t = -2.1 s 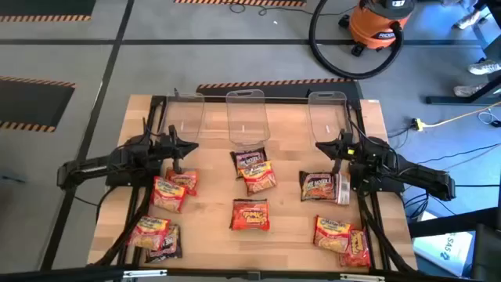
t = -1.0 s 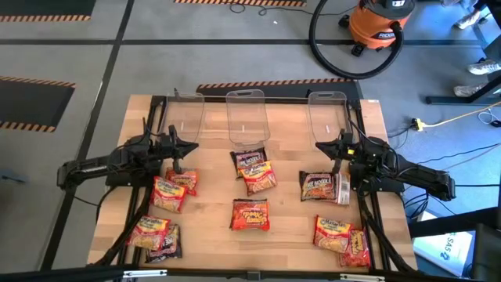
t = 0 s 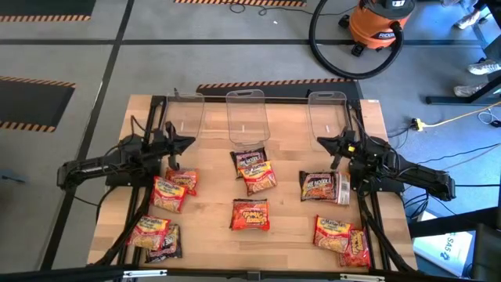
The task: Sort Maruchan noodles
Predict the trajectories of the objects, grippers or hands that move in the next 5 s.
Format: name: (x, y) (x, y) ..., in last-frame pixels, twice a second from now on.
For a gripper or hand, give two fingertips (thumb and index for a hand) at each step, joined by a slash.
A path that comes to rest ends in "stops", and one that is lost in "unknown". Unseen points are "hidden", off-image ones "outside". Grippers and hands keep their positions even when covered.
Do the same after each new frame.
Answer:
robot's left gripper: (195, 138)/(195, 138) (195, 133)/(195, 133) (212, 139)/(212, 140) (217, 145)/(217, 145) (225, 155)/(225, 156) (238, 170)/(238, 170) (243, 181)/(243, 181) (250, 183)/(250, 183) (254, 178)/(254, 178) (254, 177)/(254, 177) (246, 169)/(246, 169)
robot's right gripper: (318, 139)/(318, 139) (312, 136)/(312, 136) (290, 139)/(290, 139) (277, 155)/(278, 148) (274, 174)/(275, 165) (272, 176)/(274, 167) (269, 177)/(271, 168) (266, 177)/(268, 168) (266, 179)/(266, 172) (266, 178)/(266, 175) (267, 174)/(266, 171)

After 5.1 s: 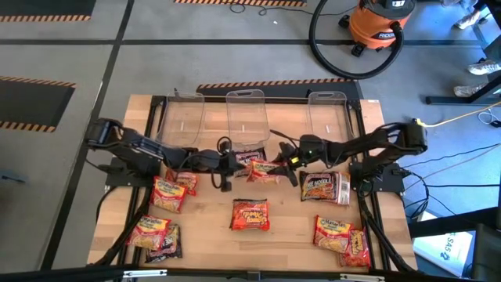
red and yellow Maruchan noodle packet: (265, 171) (264, 159) (263, 151) (260, 146) (255, 145) (251, 145) (249, 144) (248, 142) (246, 141) (245, 139) (242, 136)
robot's left gripper: (246, 167)/(246, 167) (248, 161)/(248, 161) (245, 148)/(247, 154) (245, 142)/(248, 155) (246, 142)/(248, 155) (247, 145)/(248, 153) (245, 144)/(247, 149) (245, 140)/(246, 146) stops
robot's right gripper: (267, 172)/(266, 168) (265, 160)/(264, 155) (265, 154)/(265, 149) (262, 150)/(262, 145) (253, 150)/(253, 145) (249, 149)/(249, 144) (256, 147)/(256, 134) (251, 140)/(251, 125) (249, 146)/(249, 131) (245, 148)/(244, 135) (245, 144)/(244, 140)

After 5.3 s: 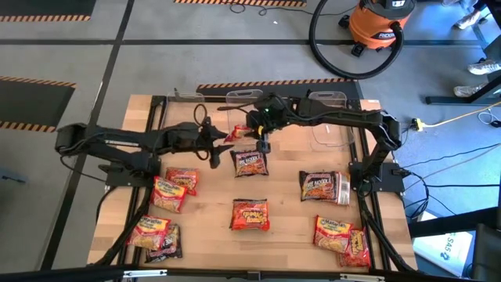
red and yellow Maruchan noodle packet: (241, 135) (242, 96) (244, 89) (247, 100) stops
human hand: outside outside (270, 265)/(272, 252) (266, 259)/(269, 248) (265, 257)/(267, 245) (263, 255)/(264, 242) (263, 256)/(264, 243) (264, 263)/(266, 251) (266, 270)/(268, 258) outside outside
robot's left gripper: (231, 137)/(233, 146) (227, 145)/(228, 154) (226, 145)/(228, 153) (227, 145)/(229, 153) (228, 143)/(229, 151) (228, 143)/(229, 152) (228, 143)/(229, 152) (228, 143)/(229, 152) (228, 143)/(229, 152) (228, 152)/(229, 160) (228, 158)/(229, 166)
robot's right gripper: (245, 134)/(245, 129) (246, 98)/(247, 94) (246, 94)/(247, 90) (247, 103)/(247, 100) (247, 109)/(248, 105) (245, 109)/(246, 102) (246, 105)/(247, 97) (246, 102)/(248, 94) (247, 103)/(248, 94) (258, 120)/(259, 111) (262, 146)/(262, 135)

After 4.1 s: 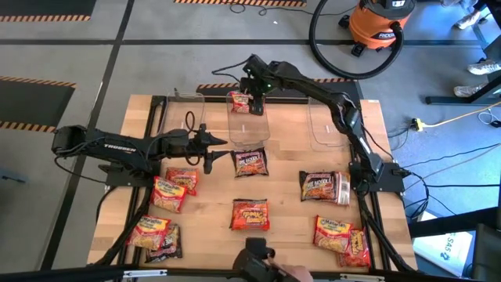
red and yellow Maruchan noodle packet: (332, 234) (332, 234) (332, 234) (332, 234) (332, 234) (332, 234) (332, 235) (331, 236) (329, 238) (323, 240) (298, 216)
robot's left gripper: (228, 143)/(229, 152) (228, 154)/(229, 163) stops
robot's right gripper: (249, 104)/(250, 95) (259, 124)/(260, 115) (264, 151)/(263, 140) (279, 175)/(280, 163) (310, 200)/(316, 193) (321, 215)/(330, 208) (326, 227)/(336, 220) (326, 233)/(334, 227) (327, 232)/(330, 230) (322, 233)/(322, 233) (297, 213)/(297, 212)

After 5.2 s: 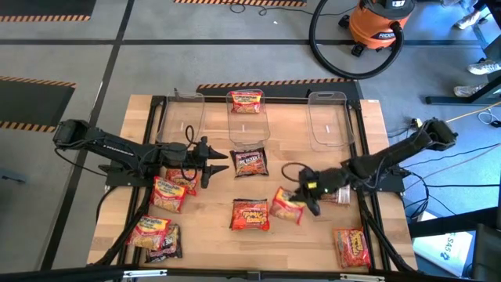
red and yellow Maruchan noodle packet: (288, 206) (273, 153) (259, 113) (250, 97) (247, 99) (247, 105) (247, 109) stops
human hand: outside outside outside (271, 273)/(273, 262) (269, 269)/(271, 257) (267, 265)/(269, 253) (265, 264)/(268, 252) outside outside outside outside
robot's left gripper: (228, 158)/(229, 166) (228, 148)/(230, 157) (225, 139)/(227, 147) (209, 135)/(212, 143) (208, 133)/(211, 141) (209, 133)/(212, 141) (209, 133)/(212, 141) (209, 133)/(212, 141) (209, 133)/(212, 141) (213, 138)/(215, 148) (210, 166)/(209, 177)
robot's right gripper: (288, 198)/(288, 197) (276, 146)/(276, 145) (264, 106)/(265, 105) (248, 90)/(248, 88) (248, 98)/(248, 97) (247, 105)/(247, 103) (246, 108)/(247, 102) (247, 107)/(249, 99) (256, 114)/(257, 106) (262, 145)/(263, 136) (259, 177)/(260, 168)

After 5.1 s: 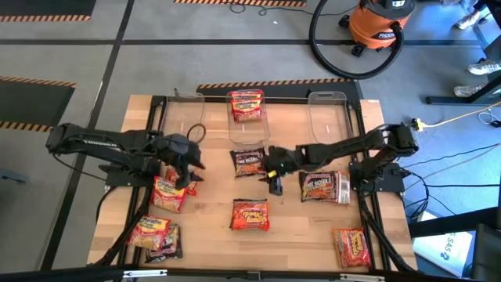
red and yellow Maruchan noodle packet: (168, 194) (168, 194) (168, 195) (169, 197) (176, 198) (190, 193) (208, 185) (220, 178) (227, 176) (231, 173) (247, 150)
robot's left gripper: (202, 171)/(201, 181) (170, 179)/(172, 189) (170, 181)/(170, 191) (171, 186)/(171, 193) (172, 190)/(172, 190) (187, 184)/(187, 184) (205, 177)/(205, 177) (216, 170)/(216, 170) (223, 169)/(223, 170) (226, 162)/(227, 170) (220, 138)/(224, 150)
robot's right gripper: (259, 180)/(259, 171) (256, 182)/(256, 173) (255, 182)/(256, 173) (255, 182)/(256, 173) (255, 181)/(256, 172) (254, 182)/(255, 172) (242, 182)/(246, 169) (230, 183)/(235, 173) (229, 182)/(233, 173) (232, 180)/(233, 176) (253, 154)/(254, 150)

